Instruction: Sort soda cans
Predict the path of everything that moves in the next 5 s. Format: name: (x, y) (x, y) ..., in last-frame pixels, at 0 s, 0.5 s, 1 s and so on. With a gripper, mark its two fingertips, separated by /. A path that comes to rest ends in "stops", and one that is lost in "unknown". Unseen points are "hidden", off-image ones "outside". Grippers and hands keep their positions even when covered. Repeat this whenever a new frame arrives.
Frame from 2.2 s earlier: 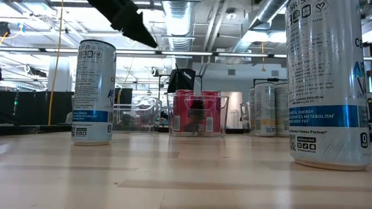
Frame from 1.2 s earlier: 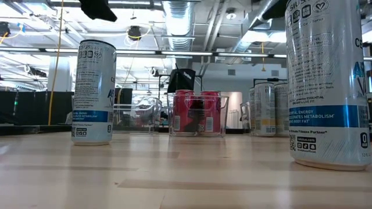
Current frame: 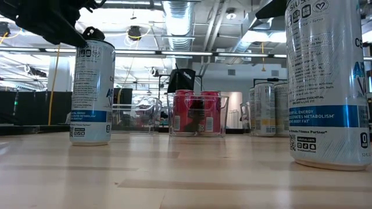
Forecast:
white and blue Celsius can: (93, 92) (100, 93) (121, 78) (137, 73) (143, 84) (149, 94) (150, 101) (151, 109) stops
robot's left gripper: (112, 59)/(84, 45) (116, 65)/(101, 55) (129, 55)/(122, 47) (144, 30)/(146, 23) (142, 37)/(148, 33) (147, 77)/(155, 76) (149, 92)/(158, 91) (145, 81)/(156, 81) (128, 53)/(136, 47) (105, 29)/(97, 7) (85, 29)/outside
robot's right gripper: outside/(256, 17) outside/(255, 17) outside/(255, 18) outside/(253, 21) (234, 4)/(249, 26) (229, 9)/(243, 29) (237, 6)/(250, 30) (234, 10)/(249, 31) stops

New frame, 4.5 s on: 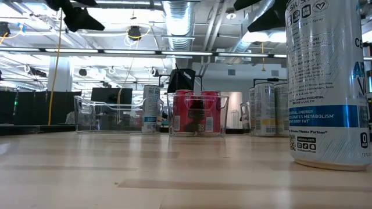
white and blue Celsius can: hidden hidden hidden hidden hidden hidden hidden hidden (1, 77) (56, 71) (112, 66)
robot's left gripper: (105, 29)/(97, 7) (85, 29)/outside outside outside outside outside outside outside outside (93, 47)/(87, 42) (126, 40)/(128, 37)
robot's right gripper: (234, 8)/(248, 31) (233, 8)/(248, 32) (233, 10)/(248, 33) (232, 14)/(247, 36) (228, 35)/(245, 53) (219, 26)/(236, 46) (219, 25)/(236, 45) (217, 24)/(235, 45) (217, 24)/(235, 45) (217, 24)/(235, 44) (213, 31)/(232, 48)

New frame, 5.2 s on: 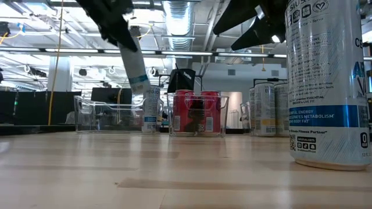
white and blue Celsius can: (134, 64) (138, 86) (143, 104) (147, 107) stops
white and blue Celsius can: (327, 83) (327, 83) (327, 83) (327, 83) (327, 83) (327, 83) (327, 83) (327, 83) (327, 83) (273, 76) (214, 68)
robot's left gripper: (133, 53)/(137, 51) (138, 77)/(144, 75) (141, 92)/(149, 91) (147, 86)/(154, 83) (144, 53)/(149, 48) (136, 29)/(131, 14) (150, 39)/(148, 27) (165, 63)/(168, 55) (164, 57)/(169, 50) (142, 20)/(146, 7) (111, 31)/(116, 22)
robot's right gripper: (213, 32)/(231, 49) (213, 32)/(231, 49) (213, 33)/(231, 49) (213, 32)/(230, 49) (217, 8)/(227, 31) outside/(270, 18) outside/(292, 3) outside/(292, 17) outside/(295, 39) (302, 30)/(288, 53) (198, 31)/(200, 47)

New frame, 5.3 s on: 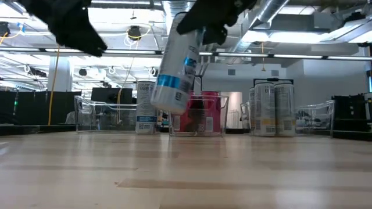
white and blue Celsius can: (178, 64) (145, 92) (136, 98) (139, 100) (139, 100) (140, 100) (142, 101) (130, 71) (123, 59) (126, 75) (131, 95)
robot's left gripper: (102, 54)/(107, 48) (103, 66)/(105, 59) (107, 66)/(106, 59) (108, 71)/(103, 65) (127, 58)/(123, 50) (142, 71)/(141, 64) (146, 82)/(148, 77) (137, 61)/(141, 55) (121, 30)/(128, 28) (128, 57)/(135, 56) (132, 80)/(140, 79)
robot's right gripper: (178, 31)/(181, 45) (141, 66)/(148, 73) (128, 69)/(138, 76) (128, 55)/(140, 67) outside outside outside (171, 3)/(181, 19) (182, 70)/(193, 79) stops

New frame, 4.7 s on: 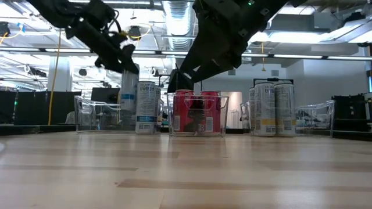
white and blue Celsius can: (130, 89) (132, 100) (129, 105) (127, 108) stops
robot's left gripper: (129, 72)/(137, 71) (130, 85)/(139, 84) (126, 92)/(136, 92) (126, 75)/(137, 74) (123, 41)/(125, 26) (117, 43)/(113, 25) (129, 50)/(126, 34) (146, 63)/(145, 51) (161, 82)/(163, 74) (158, 91)/(157, 85) (158, 92)/(157, 86)
robot's right gripper: (181, 70)/(193, 81) (187, 71)/(199, 82) (180, 71)/(194, 81) (179, 65)/(195, 72) (221, 29)/(235, 39) (261, 30)/(275, 41) (288, 18)/(296, 37) (369, 24)/(364, 49) outside outside outside

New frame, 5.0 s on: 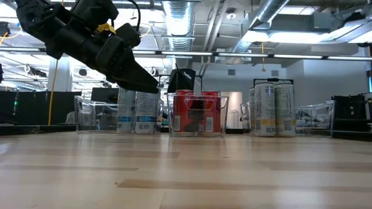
white and blue Celsius can: hidden hidden hidden hidden hidden hidden (331, 86) (266, 86) (201, 85) (161, 92) (161, 96)
robot's left gripper: (158, 92)/(157, 86) (155, 96)/(154, 90) (155, 96)/(154, 90) (155, 96)/(154, 90) (156, 95)/(155, 88) (145, 51)/(143, 34) (132, 47)/(126, 28) (130, 52)/(123, 33) (124, 53)/(113, 32) (126, 65)/(115, 47) (144, 60)/(133, 45)
robot's right gripper: outside outside outside outside outside outside (280, 55)/(290, 70) (187, 65)/(195, 76) (164, 61)/(168, 69) (163, 52)/(166, 63) (165, 35)/(171, 49)

